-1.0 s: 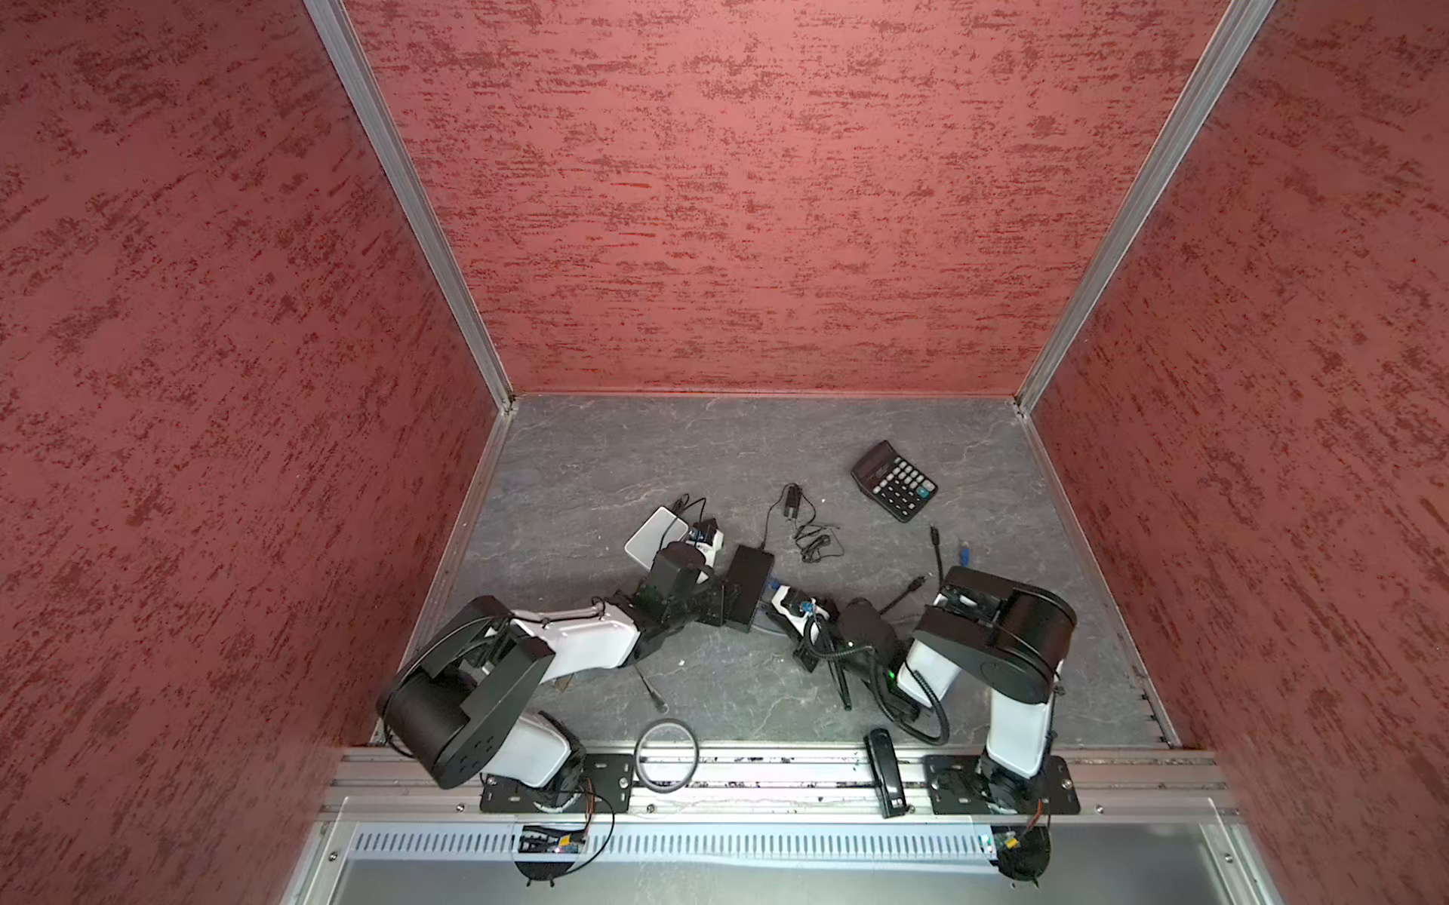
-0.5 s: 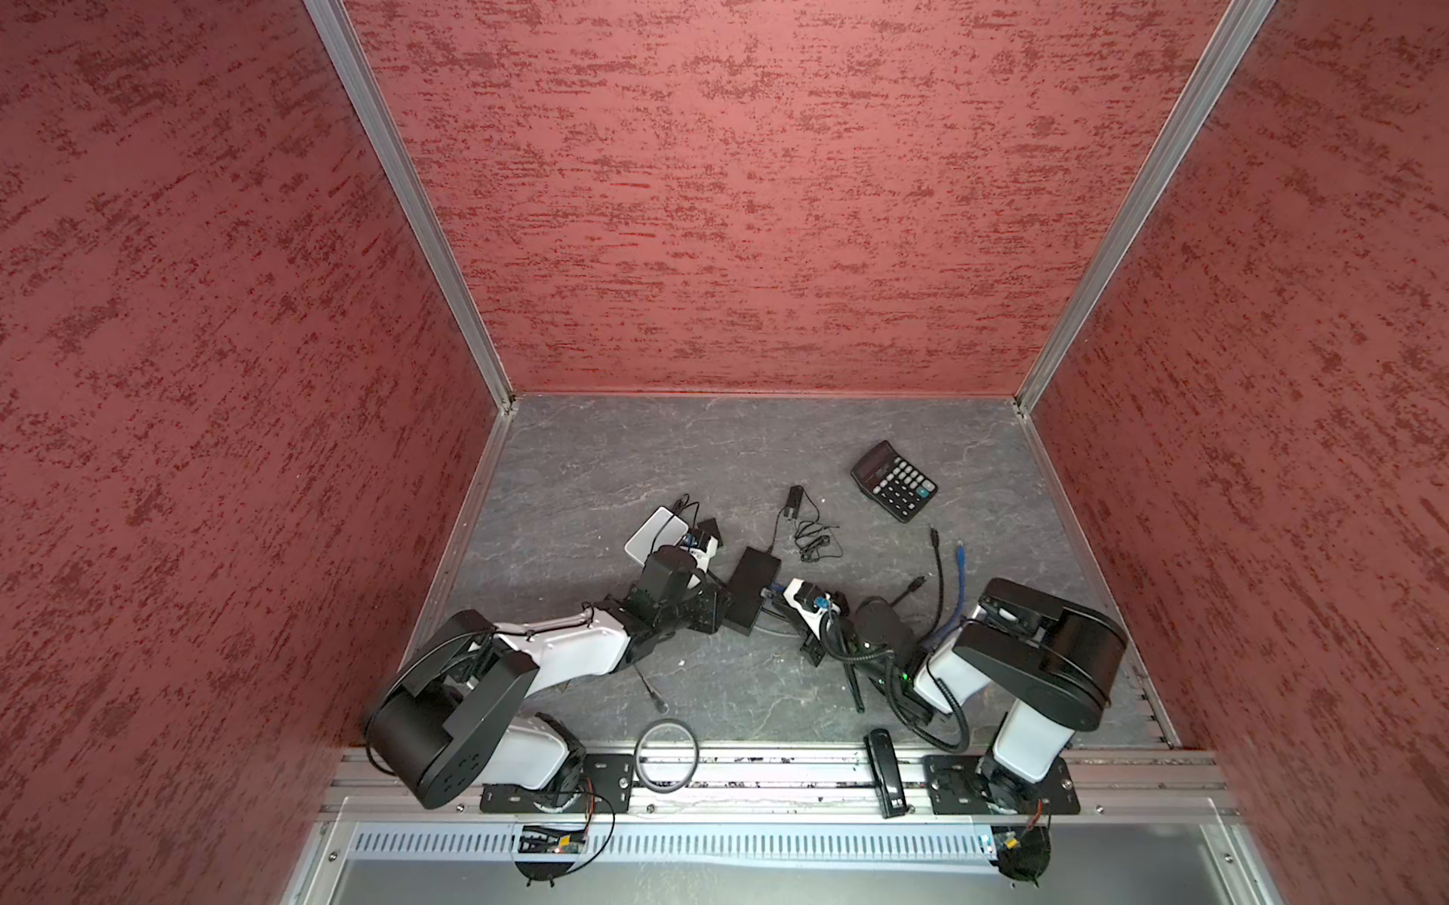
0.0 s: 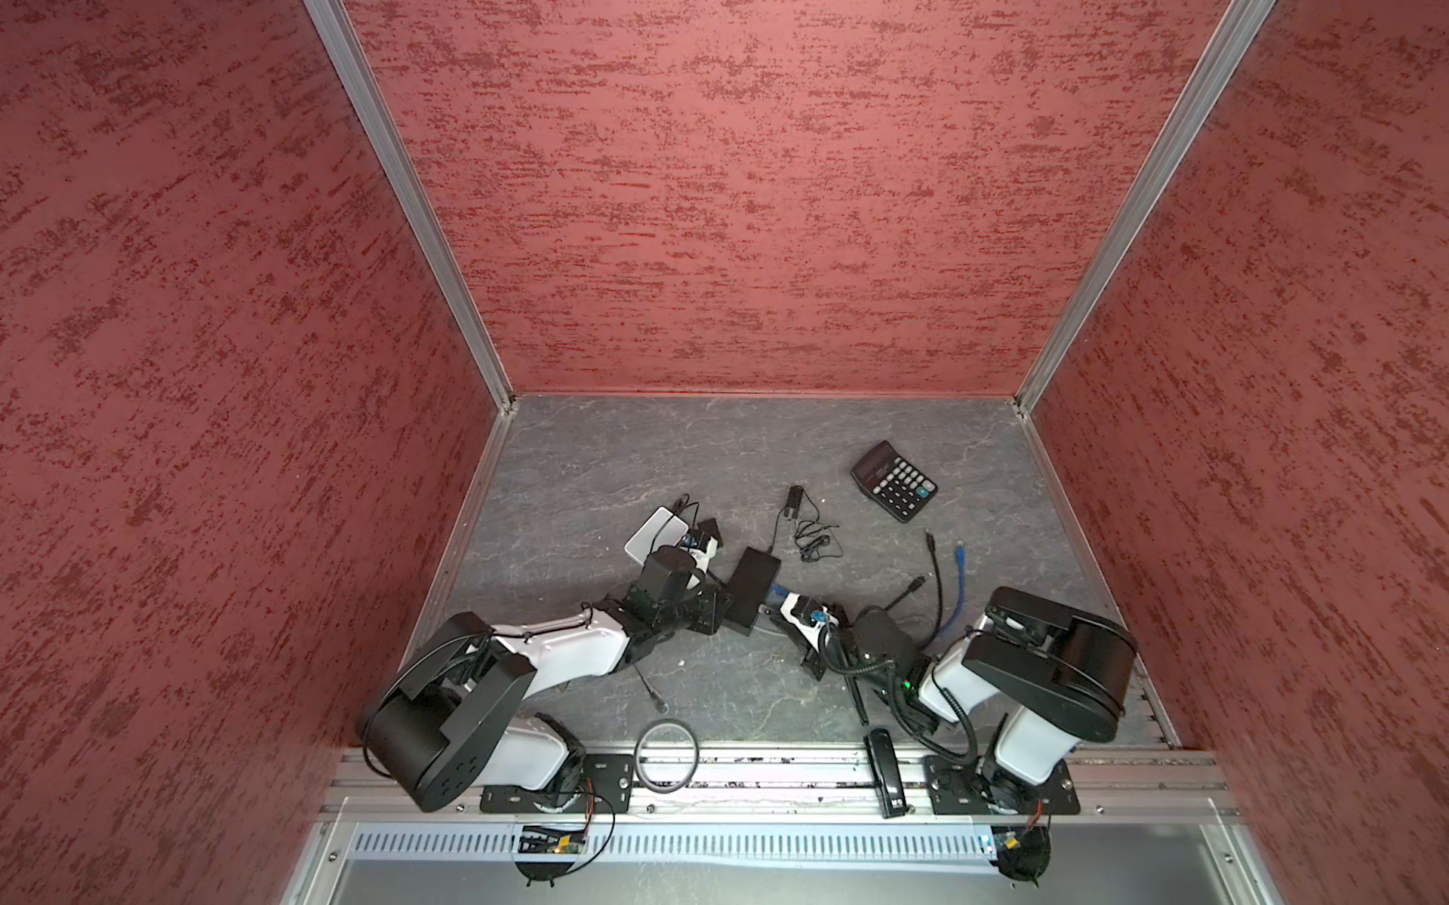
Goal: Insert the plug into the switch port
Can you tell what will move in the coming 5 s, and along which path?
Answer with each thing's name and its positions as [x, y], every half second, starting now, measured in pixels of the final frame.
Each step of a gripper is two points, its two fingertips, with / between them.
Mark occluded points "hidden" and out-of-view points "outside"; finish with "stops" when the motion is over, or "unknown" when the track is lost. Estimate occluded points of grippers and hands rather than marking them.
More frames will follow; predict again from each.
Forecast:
robot's left gripper: [715, 595]/[731, 599] [715, 591]/[732, 596] [736, 580]/[753, 585] [740, 580]/[756, 585] [732, 574]/[748, 579] [746, 577]/[762, 582] [732, 575]/[749, 580] [716, 581]/[734, 585] [727, 587]/[744, 591] stops

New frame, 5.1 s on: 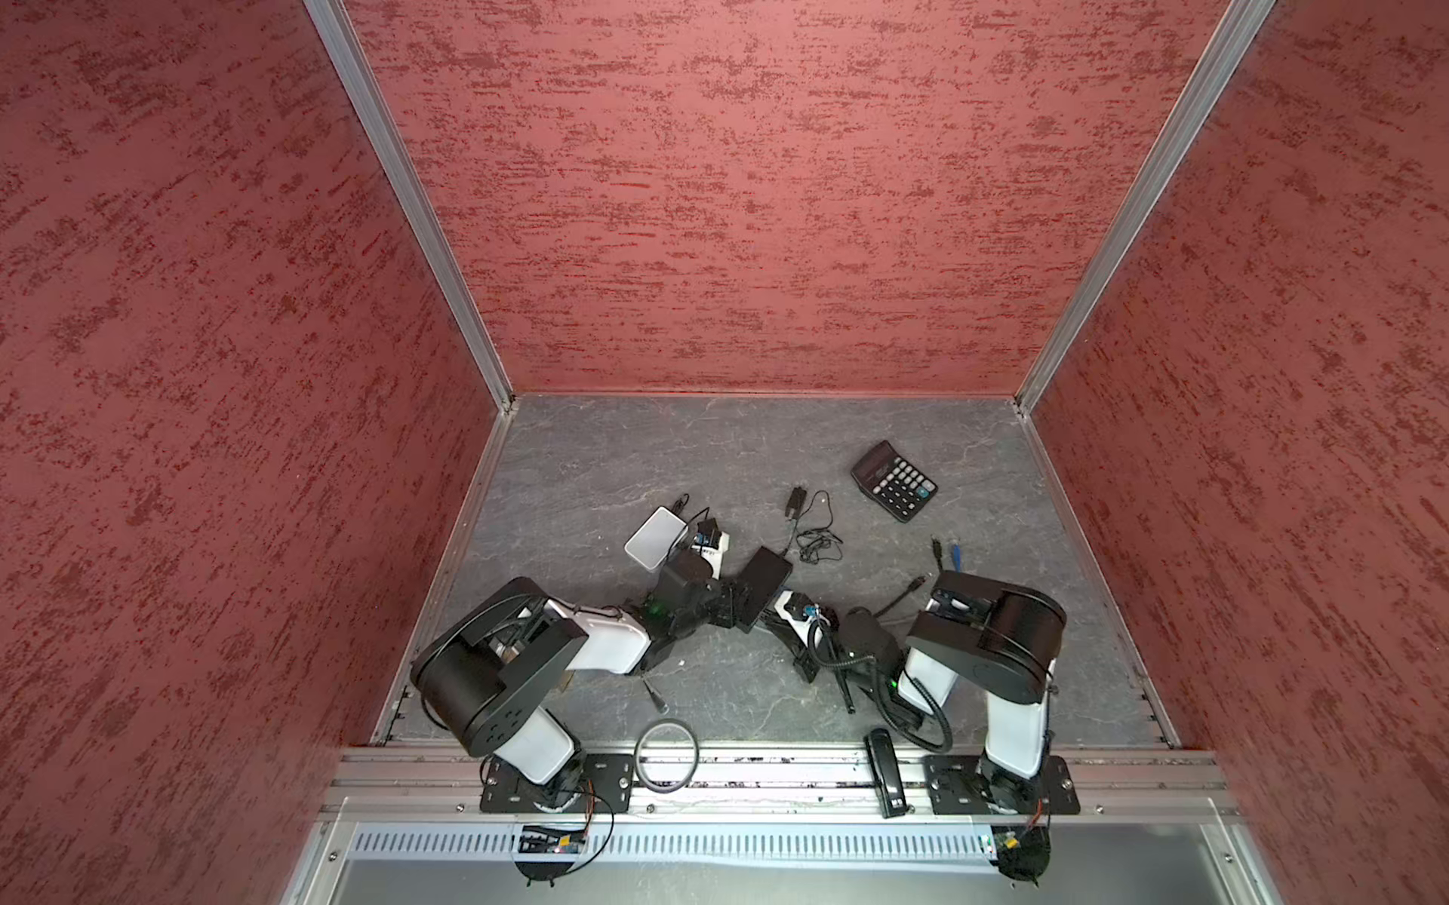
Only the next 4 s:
robot's left gripper: [734, 585]/[751, 589] [732, 580]/[749, 584] [733, 572]/[749, 577] [717, 550]/[759, 558] [670, 511]/[717, 517] [584, 512]/[638, 508] [565, 538]/[616, 529] [572, 515]/[622, 514] [573, 498]/[624, 498]
robot's right gripper: [769, 622]/[773, 617] [762, 616]/[765, 611] [762, 610]/[765, 605] [769, 603]/[774, 598] [765, 599]/[789, 577] [809, 509]/[858, 485] [888, 503]/[941, 490] [921, 508]/[975, 503] [932, 501]/[987, 499]

